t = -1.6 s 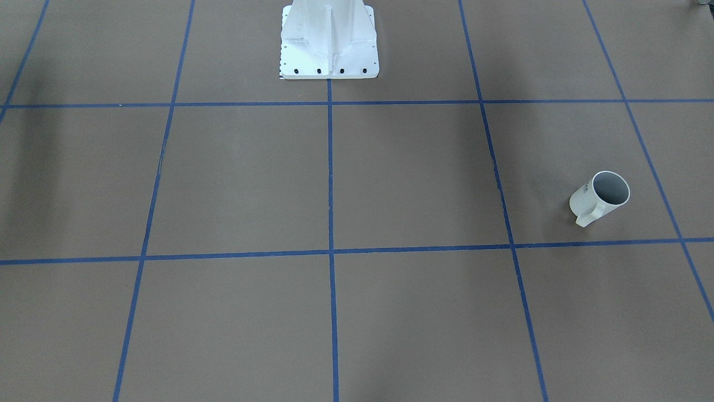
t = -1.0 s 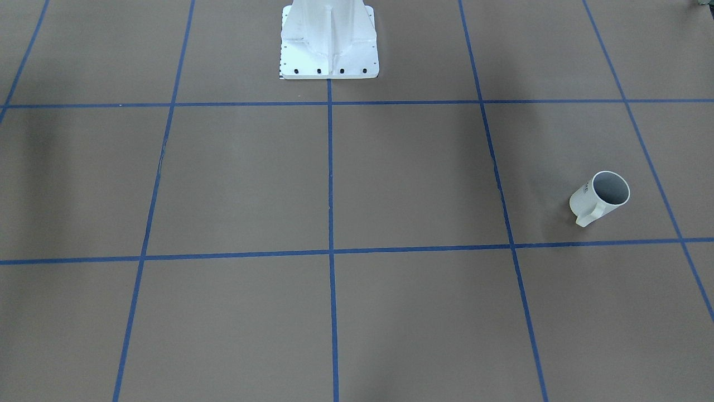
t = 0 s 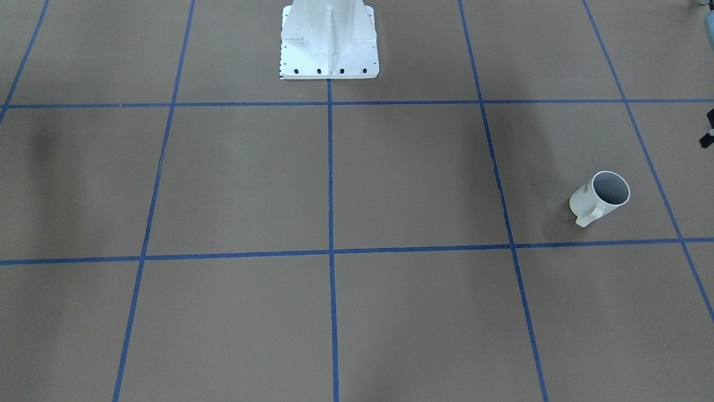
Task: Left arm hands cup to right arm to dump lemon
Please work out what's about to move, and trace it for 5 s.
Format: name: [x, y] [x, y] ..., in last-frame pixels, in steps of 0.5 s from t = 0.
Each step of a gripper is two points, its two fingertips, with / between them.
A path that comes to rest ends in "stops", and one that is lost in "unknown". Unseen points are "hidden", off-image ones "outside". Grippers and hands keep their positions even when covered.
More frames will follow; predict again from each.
white mug: [599, 198] [599, 198] [599, 198] [599, 198] [599, 198] [598, 198] [595, 196] [592, 191] [571, 199] [544, 211] [513, 221]
robot's left gripper: outside/[703, 146] [691, 179]/[650, 172] [663, 188]/[623, 185] [650, 193]/[618, 189] [628, 194]/[622, 193] [626, 193]/[620, 192] [619, 192]/[615, 192] [616, 189]/[614, 189] [618, 194]/[616, 194] [588, 203]/[587, 203] [529, 201]/[528, 202]
robot's right gripper: outside outside outside outside outside outside outside outside outside [26, 199]/outside [164, 207]/[100, 239]

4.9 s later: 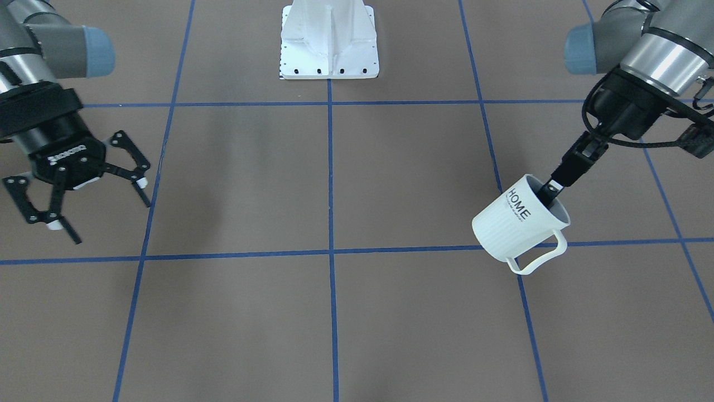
white mug: [520, 222] [465, 214] [411, 205] [360, 196] [344, 183] [328, 170] [317, 159] [311, 150] [305, 141] stops
robot's left gripper: [538, 202]/[538, 203] [452, 188]/[452, 189] [405, 176]/[404, 177] [384, 178]/[383, 179] [367, 168]/[365, 169] [355, 157]/[353, 158] [341, 139]/[340, 140] [336, 133]/[334, 133] [331, 126]/[329, 127] [330, 126]/[329, 126] [342, 123]/[322, 127]
robot's right gripper: [148, 208]/[84, 241] [245, 192]/[185, 217] [291, 170]/[239, 191] [309, 158]/[264, 176] [320, 148]/[278, 162] [322, 145]/[281, 158] [322, 146]/[281, 158] [321, 148]/[280, 159] [321, 148]/[281, 160] [320, 153]/[285, 163] [320, 154]/[284, 166]

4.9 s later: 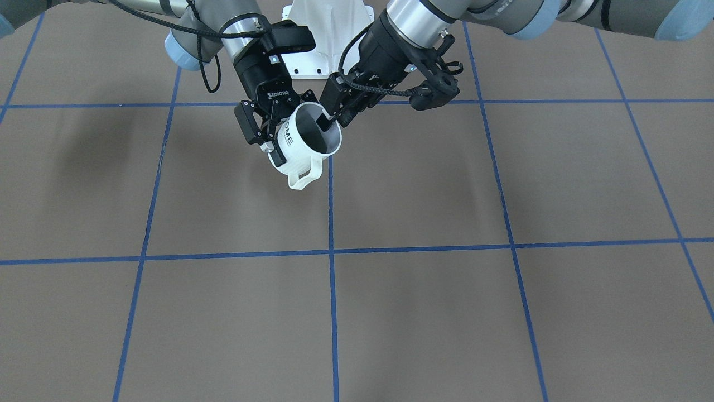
white mug: [306, 142] [287, 152] [269, 163] [252, 172] hidden hidden hidden hidden hidden hidden hidden
robot's left gripper: [338, 124]/[323, 126] [378, 126]/[340, 131] [457, 135]/[416, 138] [557, 145]/[509, 140] [666, 158]/[615, 144] [700, 154]/[648, 141] stops
robot's right gripper: [320, 154]/[285, 166] [316, 157]/[280, 168] [302, 166]/[260, 177] [271, 188]/[221, 201] [168, 206]/[108, 226] [43, 178]/outside outside outside outside outside outside

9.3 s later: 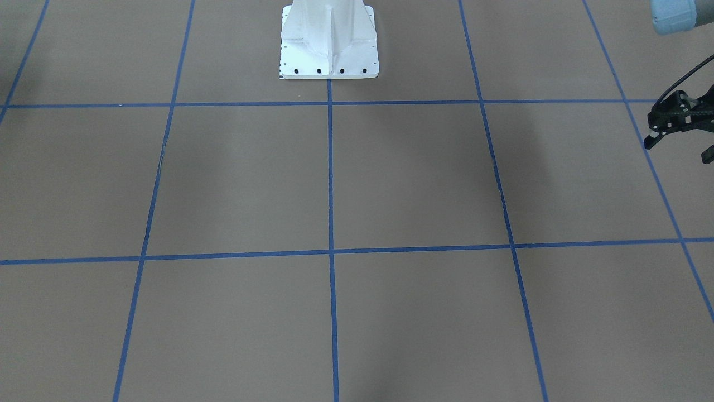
white mug: hidden hidden hidden hidden hidden hidden hidden hidden [37, 238] [119, 240] [200, 241]
robot's left gripper: [701, 160]/[648, 146] [701, 160]/[648, 146] [702, 159]/[649, 145] [702, 159]/[649, 145] [701, 159]/[649, 145] [701, 159]/[648, 146] [700, 159]/[648, 146] [693, 160]/[642, 145] [641, 166]/[592, 152] [549, 172]/[502, 161] [469, 197]/[423, 189]
robot's right gripper: outside outside outside outside outside outside outside outside [83, 245]/[27, 269] [183, 263]/[131, 286] [265, 259]/[216, 274]

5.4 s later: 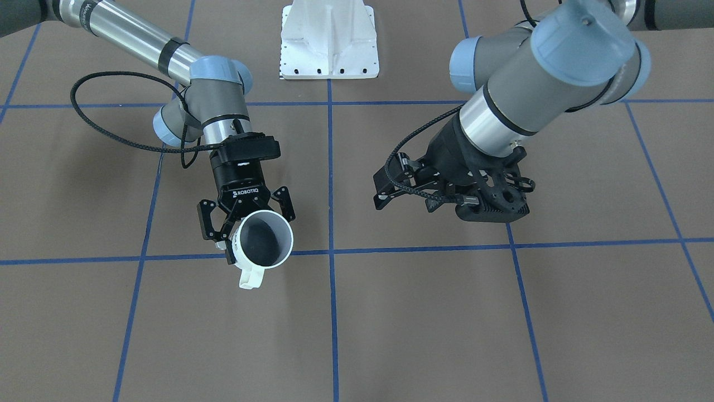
white mug: [261, 242] [296, 228] [312, 208] [315, 204] [317, 199] stops
robot's left gripper: [426, 206]/[379, 203] [399, 200]/[351, 200] [387, 198]/[340, 200] [369, 196]/[335, 196] [354, 194]/[335, 193] [349, 193]/[334, 193] [345, 193]/[337, 193] stops
robot's right gripper: [281, 253]/[235, 265] [305, 242]/[265, 251] [324, 223]/[285, 228] [328, 218]/[288, 222] [331, 215]/[290, 219] [332, 213]/[290, 218] [332, 213]/[291, 218] [331, 213]/[290, 217] [332, 210]/[288, 215] [332, 206]/[286, 212] [333, 189]/[287, 194]

